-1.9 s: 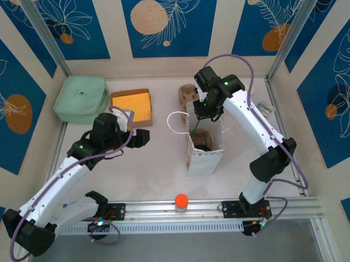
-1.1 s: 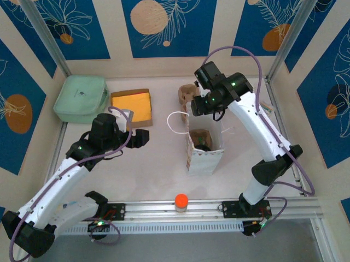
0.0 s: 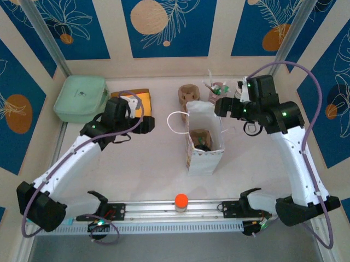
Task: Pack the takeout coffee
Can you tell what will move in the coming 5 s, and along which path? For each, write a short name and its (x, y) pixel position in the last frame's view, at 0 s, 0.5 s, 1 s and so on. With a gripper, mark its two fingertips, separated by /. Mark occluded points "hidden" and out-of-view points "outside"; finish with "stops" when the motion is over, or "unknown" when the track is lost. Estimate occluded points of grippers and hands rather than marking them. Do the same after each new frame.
robot's left gripper: (137, 120)/(152, 121) (137, 110)/(152, 110) (137, 104)/(151, 103) (139, 101)/(152, 101) (142, 105)/(151, 105) (141, 105)/(148, 105) (143, 105)/(150, 105) (145, 105)/(149, 105) stops
robot's right gripper: (220, 107)/(242, 109) (227, 121)/(250, 126) (231, 129)/(252, 135) (229, 133)/(249, 139) (231, 133)/(250, 140) (246, 131)/(265, 140) (251, 130)/(270, 141) stops

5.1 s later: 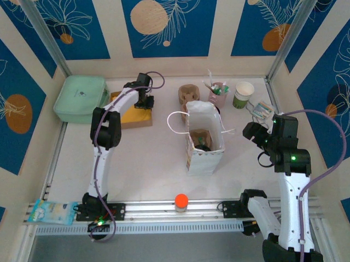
robot's left gripper: (147, 107)/(148, 107) (147, 106)/(147, 106) (145, 102)/(145, 102) (143, 100)/(143, 100) (147, 95)/(148, 95) (136, 99)/(136, 99) (128, 100)/(130, 99) (118, 100)/(129, 98) (139, 98)/(150, 101) (136, 104)/(146, 107) (136, 106)/(145, 109)
robot's right gripper: (251, 129)/(269, 140) (251, 129)/(268, 140) (249, 129)/(267, 140) (249, 129)/(266, 138) (248, 129)/(265, 138) (247, 129)/(263, 138) (246, 129)/(262, 138) stops

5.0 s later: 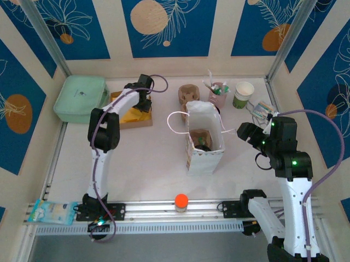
yellow napkin: (131, 108) (131, 108) (131, 108) (131, 107) (131, 106) (130, 102) (140, 82) (160, 63) (183, 62) (199, 80) (204, 85)
robot's left gripper: (136, 106)/(145, 109) (138, 109)/(142, 110) (138, 107)/(141, 108) (136, 101)/(139, 102) (136, 102)/(138, 102) (131, 91)/(131, 91) (140, 77)/(140, 77) (162, 60)/(162, 60) (179, 56)/(179, 56) (194, 78)/(194, 79) (199, 86)/(199, 86)

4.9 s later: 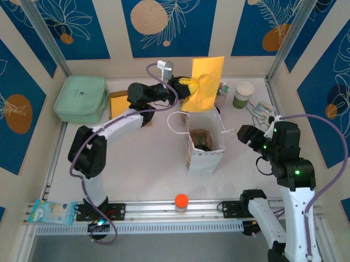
yellow napkin: (203, 84) (207, 91) (207, 94) (208, 98) (209, 98) (211, 97) (211, 99) (208, 103) (207, 104) (206, 105) (203, 118)
robot's left gripper: (198, 85)/(198, 85) (201, 91)/(201, 91) (202, 95)/(202, 95) (203, 97)/(203, 97) (208, 101)/(208, 101) (208, 97)/(208, 98) (209, 99)/(209, 100) (206, 103)/(206, 104) (204, 104)/(204, 104) (204, 104)/(205, 107) (203, 108)/(206, 114)

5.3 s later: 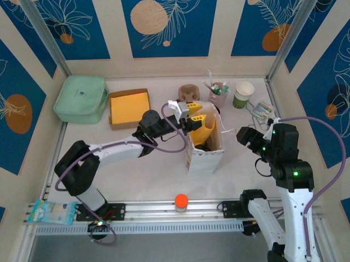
robot's left gripper: (202, 107)/(206, 116) (192, 99)/(202, 114) (170, 95)/(187, 110) (147, 99)/(167, 111) (128, 106)/(151, 114) (122, 114)/(145, 121) (121, 120)/(143, 126) (116, 125)/(138, 131) (113, 128)/(135, 133) (112, 131)/(133, 135) (109, 134)/(129, 139)
robot's right gripper: (242, 132)/(258, 140) (240, 131)/(258, 141) (238, 128)/(257, 137) (240, 121)/(259, 129) (246, 119)/(267, 126) (245, 128)/(265, 134) (241, 131)/(260, 137) (240, 134)/(260, 140) (240, 137)/(260, 144) (240, 139)/(260, 146) (240, 142)/(260, 149)

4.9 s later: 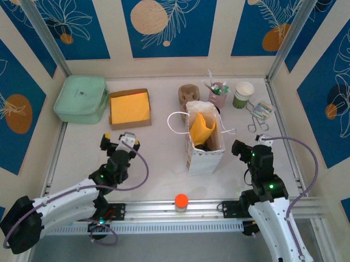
robot's left gripper: (109, 134)/(130, 138) (107, 136)/(128, 140) (106, 140)/(126, 144) (105, 141)/(126, 144) (105, 141)/(126, 144) (105, 140)/(126, 144) (103, 141)/(124, 144) (100, 141)/(121, 142) (98, 138)/(119, 139) (99, 136)/(119, 136) (98, 133)/(118, 133)
robot's right gripper: (240, 142)/(260, 148) (238, 143)/(259, 149) (236, 147)/(257, 153) (236, 147)/(256, 152) (238, 144)/(259, 150) (237, 144)/(258, 150) (238, 144)/(258, 150) (243, 142)/(263, 149) (244, 138)/(263, 146) (243, 137)/(262, 145) (240, 133)/(259, 140)

